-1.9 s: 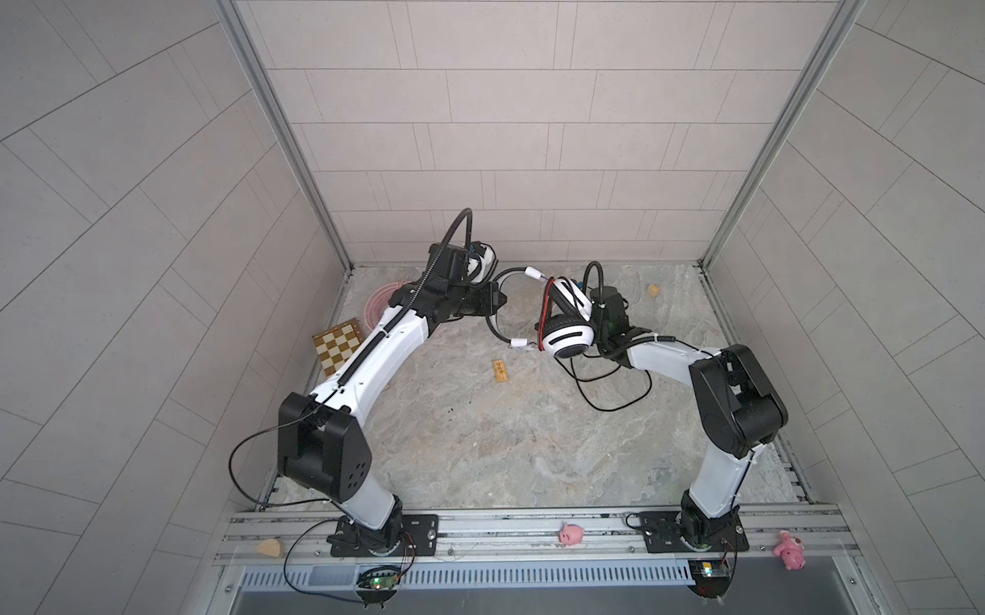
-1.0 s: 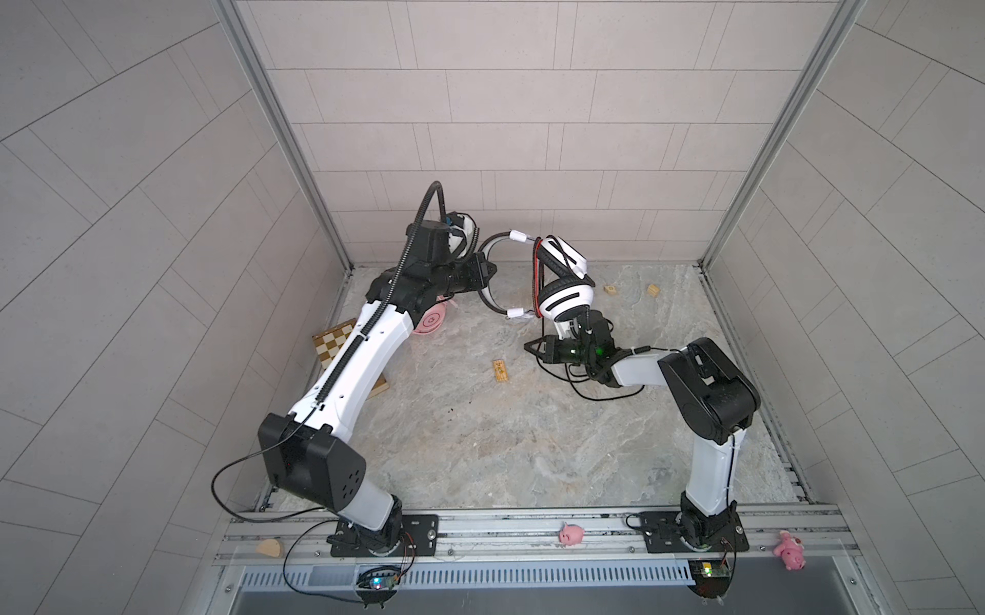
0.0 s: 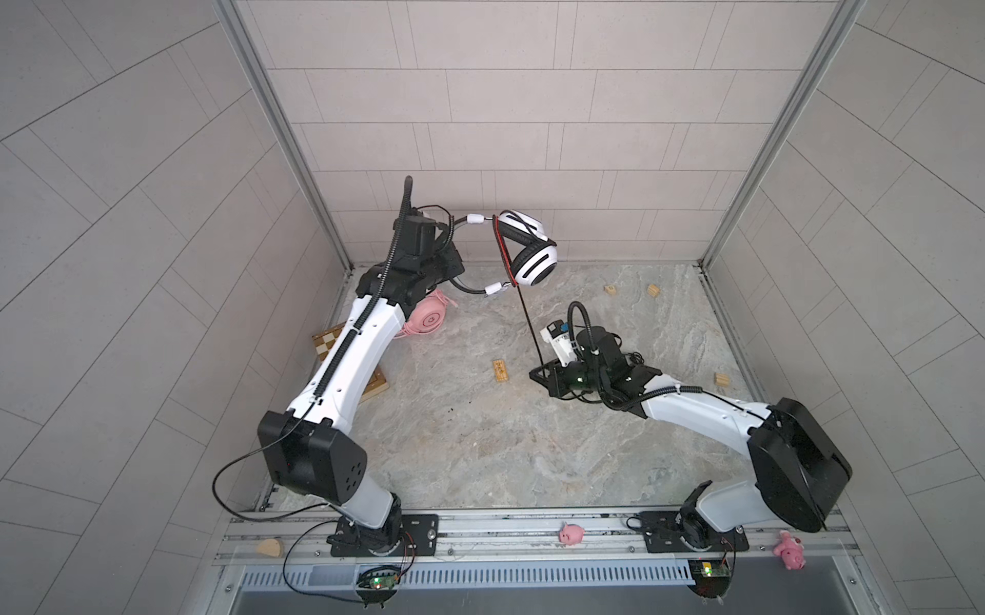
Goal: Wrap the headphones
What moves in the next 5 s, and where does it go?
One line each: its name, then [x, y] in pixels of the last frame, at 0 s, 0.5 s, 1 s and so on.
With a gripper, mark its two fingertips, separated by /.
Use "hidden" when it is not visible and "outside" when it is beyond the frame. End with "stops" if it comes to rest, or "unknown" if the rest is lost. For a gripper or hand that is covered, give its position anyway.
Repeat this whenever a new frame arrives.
black and white headphones: [514, 254] [507, 263] [509, 291] [523, 324] [537, 341] [540, 356] [546, 352] [542, 341] [541, 332] [541, 314] [537, 288]
left gripper: [459, 255]/[459, 263] [454, 263]/[454, 271] [457, 283]/[456, 291] [477, 305]/[473, 311] [491, 313]/[487, 319] [495, 319]/[489, 325] [501, 310]/[494, 316] [497, 300]/[491, 306] [497, 292]/[492, 300] [493, 284]/[490, 292] [485, 274]/[484, 282]
right gripper: [529, 372]/[531, 377] [535, 370]/[538, 374] [543, 350]/[545, 354] [547, 325]/[549, 330] [559, 310]/[561, 314] [572, 306]/[573, 311] [577, 313]/[578, 318] [577, 348]/[577, 353] [566, 358]/[566, 363] [549, 358]/[549, 363] [534, 365]/[535, 370]

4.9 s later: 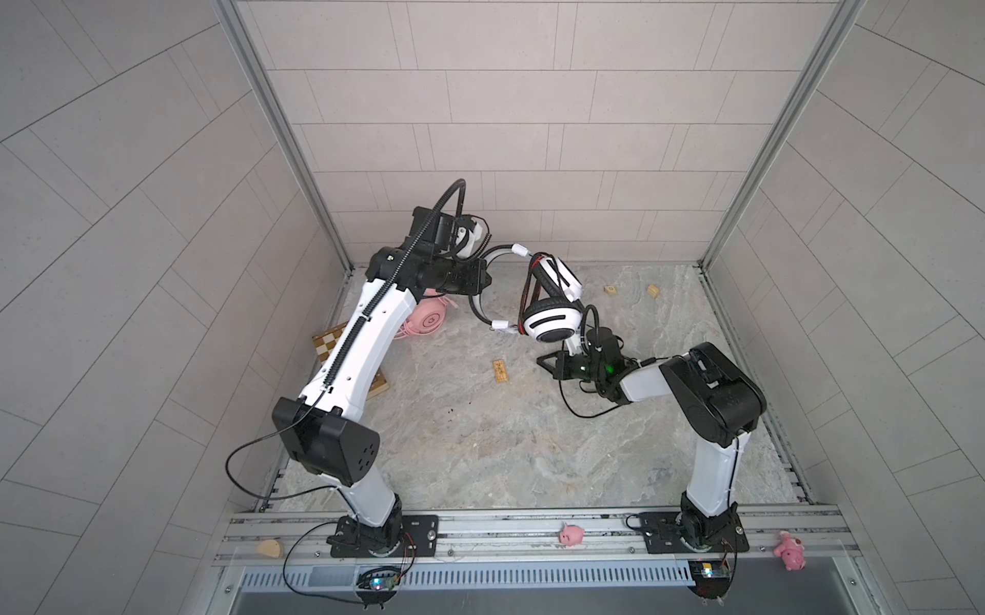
black and white headphones: [540, 297] [523, 263] [504, 262] [488, 272] [506, 302] [525, 333] [542, 354] [551, 363] [560, 366] [564, 362] [569, 354]
left gripper: [489, 278]/[488, 286] [469, 262]/[469, 270] [453, 266]/[453, 273] [444, 276]/[443, 284] [462, 296]/[459, 303] [480, 317]/[476, 323] [496, 326]/[490, 333] [505, 328]/[499, 334] [516, 326]/[509, 332] [524, 321]/[519, 327] [527, 315]/[523, 322]
right gripper: [536, 358]/[536, 363] [530, 387]/[532, 392] [528, 394]/[530, 399] [532, 385]/[535, 390] [543, 351]/[546, 356] [555, 319]/[557, 324] [566, 314]/[567, 318] [573, 313]/[574, 318] [574, 316]/[576, 321] [577, 322]/[578, 327] [581, 335]/[581, 340]

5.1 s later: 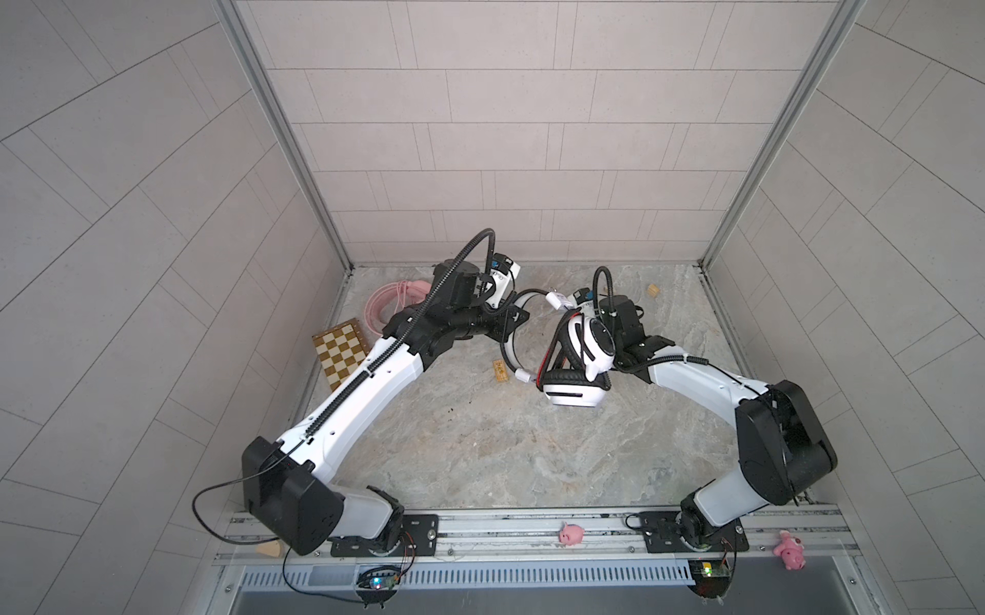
black and white headphones: [569, 352] [572, 338] [560, 307] [539, 282] [523, 284] [511, 286] [519, 289] [536, 295] [543, 297] stops
left gripper: [528, 314]/[523, 321] [528, 304]/[525, 311] [509, 290]/[508, 298] [481, 282]/[481, 289] [471, 287]/[471, 294] [464, 291]/[464, 299] [468, 295]/[469, 303] [477, 300]/[478, 307] [482, 300]/[484, 307] [482, 296]/[484, 304] [480, 291]/[482, 298]
right gripper: [582, 338]/[582, 343] [580, 362]/[580, 366] [557, 369]/[559, 373] [557, 389]/[559, 394] [555, 392]/[563, 401] [549, 394]/[561, 406] [522, 398]/[536, 409] [520, 392]/[532, 404] [502, 375]/[508, 389] [499, 377]/[506, 388] [507, 384]/[512, 392]

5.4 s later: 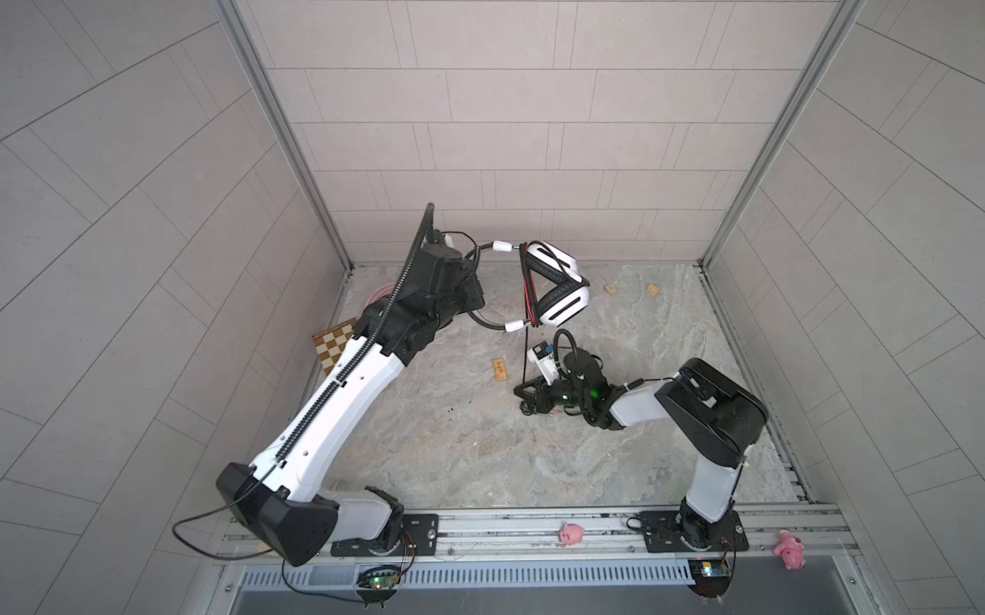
black and white headphones: [542, 286] [526, 269] [520, 271] [538, 301] [570, 342] [582, 369] [570, 362] [567, 350] [568, 341] [576, 335] [587, 326]
left gripper: [479, 286]/[480, 294] [474, 271]/[474, 278] [474, 272]/[474, 280] [495, 294]/[494, 301] [527, 320]/[523, 326] [538, 334]/[532, 340] [530, 323]/[524, 329] [524, 318]/[520, 324] [523, 315]/[519, 321] [530, 313]/[527, 319] [545, 306]/[542, 312]
right gripper: [514, 389]/[517, 395] [545, 400]/[548, 404] [566, 383]/[569, 387] [584, 359]/[587, 364] [607, 329]/[609, 334] [606, 322]/[607, 327] [593, 325]/[595, 332] [603, 332]/[609, 348] [612, 346]/[620, 364] [620, 356]/[629, 376] [625, 360]/[635, 383]

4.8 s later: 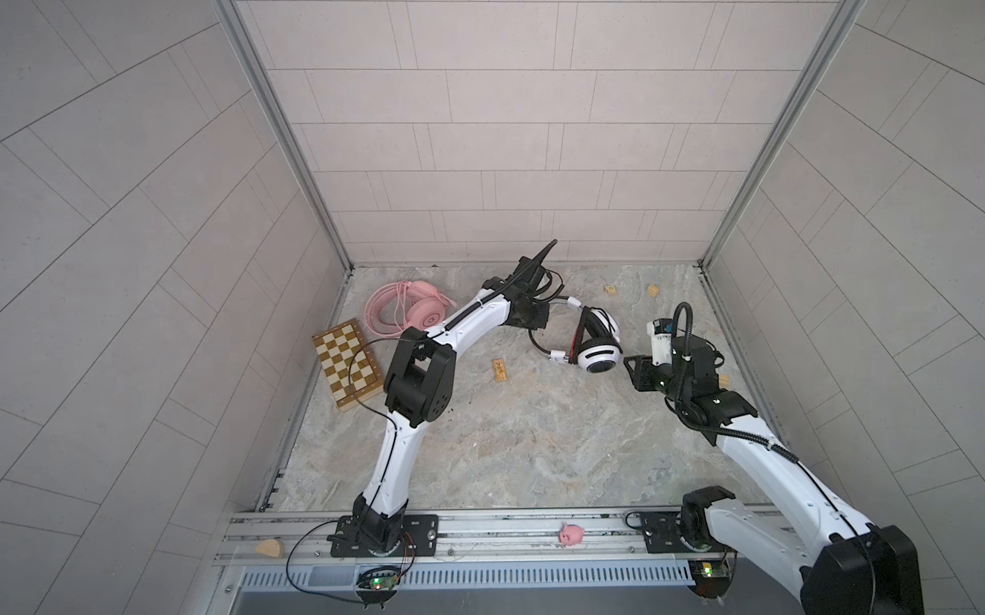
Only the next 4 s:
black and white headphones: [585, 335] [580, 317] [567, 308] stops
left gripper: [542, 312]/[539, 318] [540, 302]/[537, 308] [528, 300]/[523, 305] [521, 300]/[512, 302] [506, 297]/[496, 300] [444, 332]/[455, 331] [378, 354]/[427, 344] [371, 370]/[423, 358] [374, 364]/[428, 354]
right gripper: [623, 358]/[633, 380] [629, 364]/[638, 387] [633, 369]/[642, 393] [639, 357]/[646, 382] [650, 323]/[651, 349] [654, 339]/[649, 361] [650, 353]/[646, 374] [640, 348]/[636, 370] [634, 346]/[631, 367]

